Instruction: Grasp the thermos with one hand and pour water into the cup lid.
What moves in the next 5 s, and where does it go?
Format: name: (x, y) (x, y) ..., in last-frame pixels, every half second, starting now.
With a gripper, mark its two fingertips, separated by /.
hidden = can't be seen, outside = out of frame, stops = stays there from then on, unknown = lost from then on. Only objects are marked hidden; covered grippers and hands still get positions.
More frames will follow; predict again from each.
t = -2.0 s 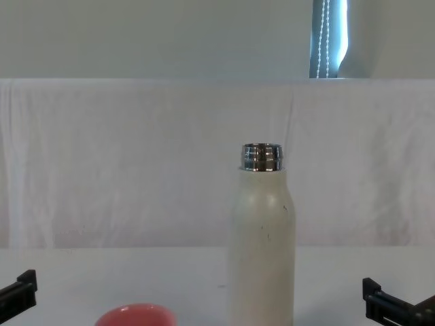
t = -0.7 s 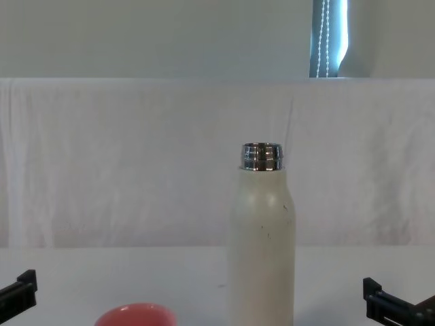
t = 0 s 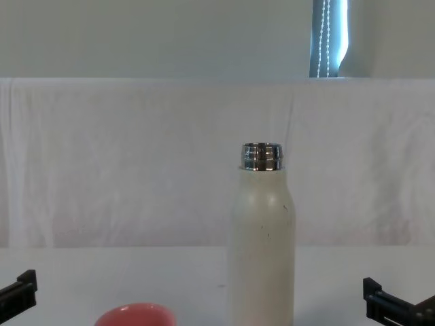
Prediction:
cream thermos bottle: (262, 244) (262, 244) (262, 244) (262, 244) (262, 244) (260, 243) (254, 243) (251, 242) (255, 242) (261, 241) (277, 225)
robot's right gripper: (367, 274)/outside (328, 278)/(396, 268) (285, 273)/(349, 263) (258, 262)/(320, 252) (244, 262)/(305, 253) (238, 264)/(298, 255) (225, 259)/(285, 251) (217, 260)/(277, 252) (218, 257)/(276, 250) (224, 253)/(279, 248) (240, 226)/(296, 221)

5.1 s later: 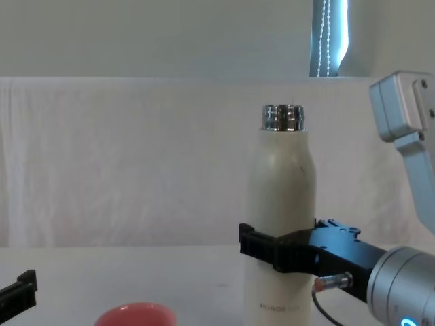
cream thermos bottle: (281, 221) (287, 219) (287, 219) (288, 216) (284, 222) (277, 234) (269, 247) (267, 255) (269, 260) (270, 264) (269, 265)
robot's right gripper: (243, 222)/(299, 217) (251, 220)/(308, 214) (251, 220)/(308, 213) (253, 216)/(311, 206) (247, 230)/(302, 201) (240, 253)/(288, 207) (242, 270)/(282, 213) (246, 282)/(276, 219) (250, 292)/(271, 225) (257, 298)/(270, 231) (259, 297)/(268, 230)

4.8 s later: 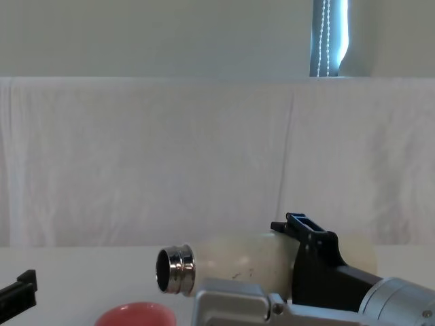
cream thermos bottle: (270, 266) (268, 263) (267, 261) (266, 259) (265, 255) (264, 251) stops
robot's right gripper: (259, 299)/(269, 232) (259, 295)/(266, 228) (258, 295)/(264, 227) (257, 293)/(261, 224) (257, 288)/(259, 219) (256, 285)/(258, 216) (256, 281)/(256, 212) (257, 281)/(256, 212) (257, 281)/(256, 212) (256, 282)/(256, 213) (254, 287)/(261, 218)

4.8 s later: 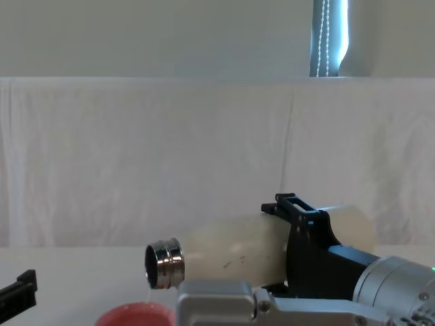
cream thermos bottle: (264, 249) (265, 248) (266, 247) (267, 245) (287, 247) (314, 260) (335, 249) (333, 237) (325, 234) (316, 234) (314, 234)
robot's right gripper: (255, 283)/(259, 214) (253, 291)/(264, 221) (251, 292)/(262, 222) (253, 281)/(270, 211) (265, 278)/(294, 211) (284, 290)/(328, 233) (303, 283)/(357, 242) (298, 260)/(355, 232) (289, 248)/(345, 233) (278, 244)/(334, 235) (277, 243)/(333, 236)

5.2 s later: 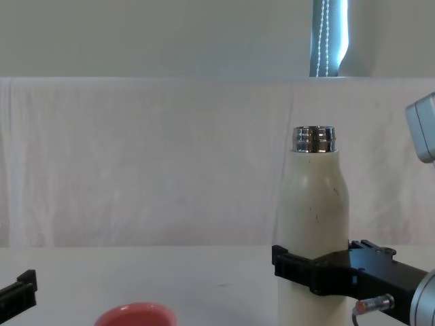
cream thermos bottle: (313, 234) (313, 238) (312, 241) (312, 242) (310, 243) stops
robot's right gripper: (277, 243)/(332, 237) (276, 247)/(332, 240) (275, 252)/(331, 246) (276, 253)/(331, 247) (276, 255)/(331, 250) (272, 257)/(328, 251) (271, 258)/(328, 252) (280, 258)/(339, 251) (304, 262)/(366, 256) (337, 279)/(406, 267) (355, 296)/(429, 281)

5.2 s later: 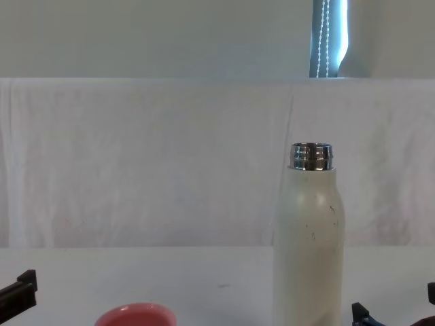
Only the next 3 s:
robot's right gripper: (355, 298)/(429, 283) (345, 295)/(417, 279) stops

